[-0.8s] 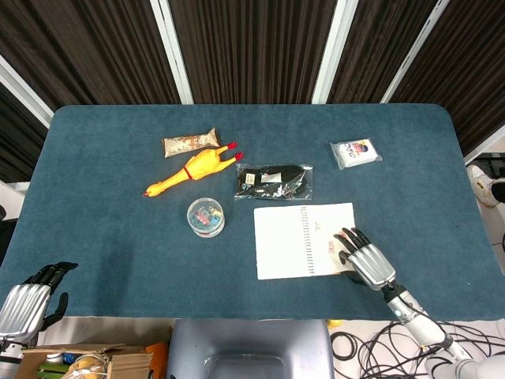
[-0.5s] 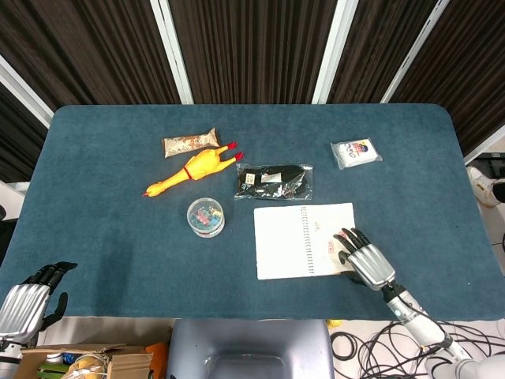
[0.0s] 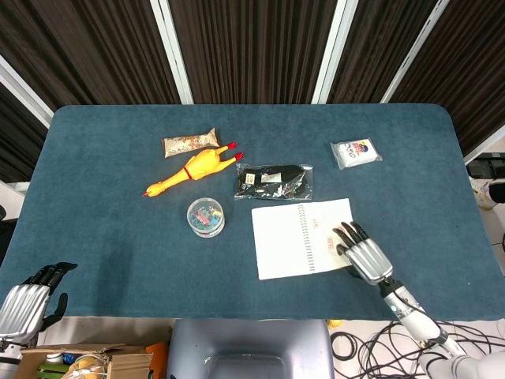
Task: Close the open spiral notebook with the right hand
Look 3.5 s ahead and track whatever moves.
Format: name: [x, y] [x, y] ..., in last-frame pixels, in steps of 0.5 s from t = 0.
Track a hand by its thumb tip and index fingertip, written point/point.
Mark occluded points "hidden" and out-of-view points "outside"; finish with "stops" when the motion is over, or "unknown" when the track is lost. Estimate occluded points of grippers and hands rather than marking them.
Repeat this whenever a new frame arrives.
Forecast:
spiral notebook with tan cover: [304, 239] [300, 235] [287, 237] [279, 238] [275, 239] stops
left robot hand: [64, 294]/[77, 265] [64, 294]/[77, 265] [64, 294]/[77, 265] [64, 294]/[77, 265] [65, 294]/[78, 265] [65, 295]/[78, 265] [64, 292]/[76, 263] [61, 284]/[71, 255]
right robot hand: [343, 265]/[340, 253] [333, 262]/[325, 248] [310, 265]/[296, 240] [290, 268]/[268, 235] [276, 264]/[253, 231] [279, 261]/[255, 227] [345, 269]/[334, 223] [398, 276]/[403, 227]

